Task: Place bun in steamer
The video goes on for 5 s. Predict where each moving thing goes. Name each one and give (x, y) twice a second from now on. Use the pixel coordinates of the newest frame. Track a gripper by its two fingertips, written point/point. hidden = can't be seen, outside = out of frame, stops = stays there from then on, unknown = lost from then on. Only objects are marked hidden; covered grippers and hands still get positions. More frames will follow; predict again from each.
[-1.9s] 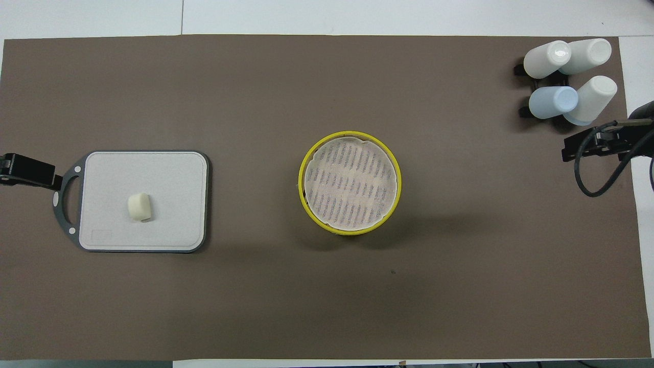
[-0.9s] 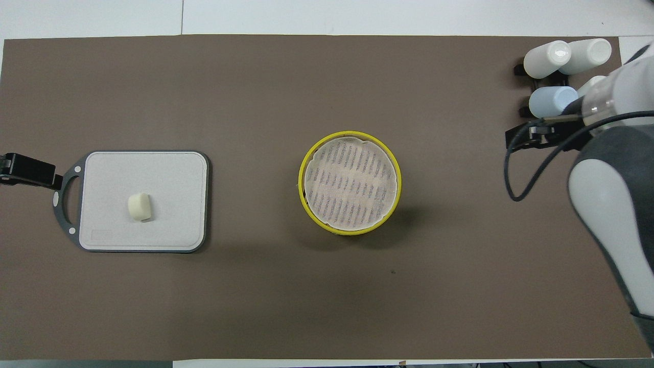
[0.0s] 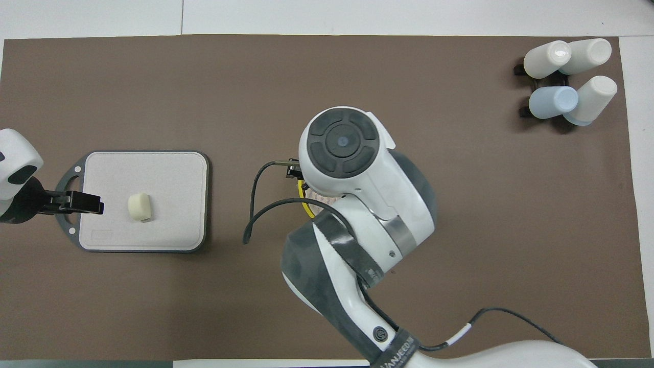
small white bun: (140, 206) (140, 206) (140, 206) (140, 206) (140, 206) (140, 206) (142, 203) (182, 179) (240, 165) hidden hidden
yellow-rimmed steamer lid: (350, 183) (350, 183) (350, 183) (350, 183) (351, 182) (405, 142) hidden hidden (510, 105) (518, 101) (520, 99)
robot's left gripper: (97, 207)/(50, 209) (122, 211)/(81, 213) (141, 202)/(103, 205) (152, 202)/(116, 205) (152, 205)/(121, 209) (145, 205)/(131, 207) (148, 201)/(135, 203) (171, 175)/(157, 179) (245, 151)/(230, 158) (331, 179)/(316, 183) (347, 192)/(333, 195)
robot's right gripper: (352, 181)/(308, 174) (323, 176)/(282, 170) (326, 179)/(286, 174) (316, 181)/(297, 179) (303, 178)/(300, 178) (350, 142)/(346, 142) (400, 122)/(397, 123) (454, 110)/(450, 111) (457, 110)/(454, 110) (469, 108)/(466, 108) (465, 104)/(462, 104)

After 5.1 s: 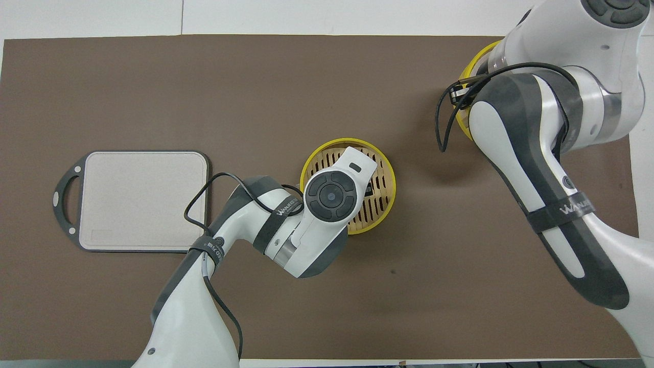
yellow-rimmed steamer lid: (519, 98) (519, 99) (515, 101) (454, 127) (379, 165) (348, 189) (351, 187) (352, 184) stops
robot's left gripper: (347, 192)/(334, 195) (360, 193)/(330, 200) (349, 177)/(312, 188) (307, 165)/(266, 181) (196, 159)/(151, 174) (91, 182)/(43, 192) (52, 189)/(2, 196) (47, 191)/outside (40, 188)/outside (66, 184)/(8, 183) (70, 181)/(13, 180)
robot's right gripper: (465, 104)/(462, 105) (466, 105)/(462, 106) (461, 105)/(457, 105) (396, 121)/(392, 121) (324, 160)/(321, 160) (298, 181)/(295, 180) (303, 179)/(300, 179) (303, 176)/(300, 175) stops

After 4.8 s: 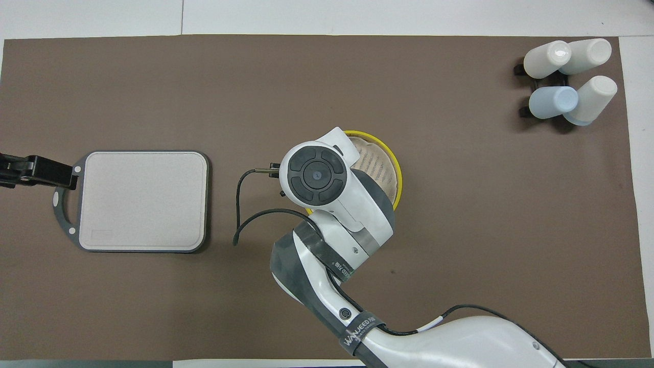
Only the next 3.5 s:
robot's right gripper: (303, 173)/(300, 172) (306, 174)/(298, 173) (341, 170)/(300, 166) (420, 137)/(375, 142) (515, 138)/(467, 150) (577, 157)/(525, 164) (606, 155)/(554, 161) (609, 155)/(556, 160)

